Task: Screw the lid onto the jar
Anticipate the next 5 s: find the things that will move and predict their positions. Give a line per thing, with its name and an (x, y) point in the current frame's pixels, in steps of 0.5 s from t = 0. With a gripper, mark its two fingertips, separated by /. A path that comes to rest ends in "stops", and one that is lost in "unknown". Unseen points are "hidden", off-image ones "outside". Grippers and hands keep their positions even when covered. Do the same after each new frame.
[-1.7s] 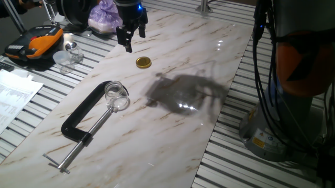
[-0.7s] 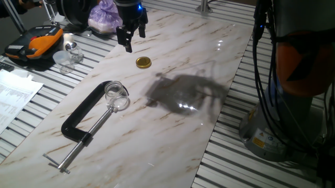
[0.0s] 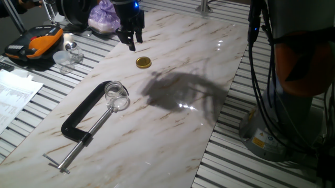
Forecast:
gripper: (133, 49)/(139, 42) (135, 47)/(137, 45) (136, 45)/(136, 45) (134, 43)/(134, 43) (134, 44)/(134, 44) (134, 45)/(134, 45) (134, 43)/(134, 43) (136, 39)/(136, 39) (138, 36)/(138, 36) (140, 36)/(140, 36) (141, 37)/(141, 37)

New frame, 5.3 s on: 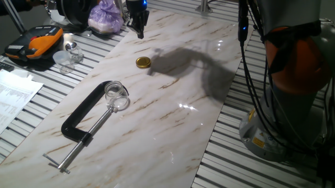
gripper: (141, 37)/(141, 37) (141, 36)/(141, 36) (141, 36)/(141, 36) (142, 36)/(142, 36) (142, 36)/(142, 36) (142, 36)/(142, 36) (142, 36)/(142, 36) (141, 37)/(141, 37) (142, 39)/(142, 39) (142, 43)/(142, 43) (141, 45)/(141, 45)

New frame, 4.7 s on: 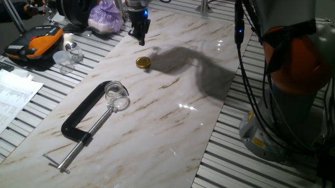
gripper: (142, 44)/(142, 44) (142, 48)/(142, 48) (143, 50)/(143, 50) (143, 51)/(143, 51) (143, 50)/(143, 50) (144, 50)/(144, 50) (143, 51)/(143, 51) (143, 50)/(143, 50) (142, 52)/(142, 52) (142, 55)/(142, 54) (140, 58)/(145, 53)

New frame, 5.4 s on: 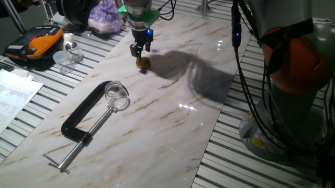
gripper: (139, 59)/(147, 52) (140, 61)/(146, 54) (141, 62)/(148, 53) (142, 62)/(149, 53) (140, 62)/(149, 51) (140, 64)/(149, 53) (140, 65)/(149, 54) stops

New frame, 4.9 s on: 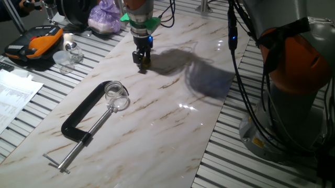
gold jar lid: (143, 63) (144, 63) (144, 62) (144, 61) (143, 60) (140, 59) (136, 60) (133, 61) (130, 63) (128, 64) (128, 63)
gripper: (140, 66)/(147, 58) (140, 66)/(147, 58) (141, 65)/(147, 56) (140, 63)/(147, 54) (138, 62)/(146, 54) (136, 62)/(143, 53) (131, 64)/(140, 55) (127, 65)/(137, 57) (125, 66)/(135, 57) (123, 67)/(133, 58) (122, 66)/(131, 57)

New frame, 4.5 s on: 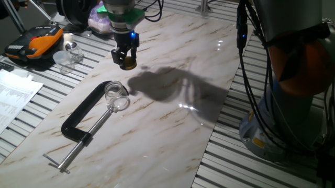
gold jar lid: (128, 64) (128, 63) (127, 63) (127, 63) (127, 63) (127, 63) (125, 64) (120, 67) (116, 73) (115, 79) (114, 82)
gripper: (123, 67)/(133, 58) (122, 67)/(132, 57) (122, 66)/(131, 57) (122, 67)/(131, 57) (122, 66)/(131, 57) (121, 66)/(132, 57) (120, 67)/(131, 58) (114, 70)/(125, 61) (109, 76)/(120, 65) (108, 83)/(119, 72) (108, 87)/(120, 76)

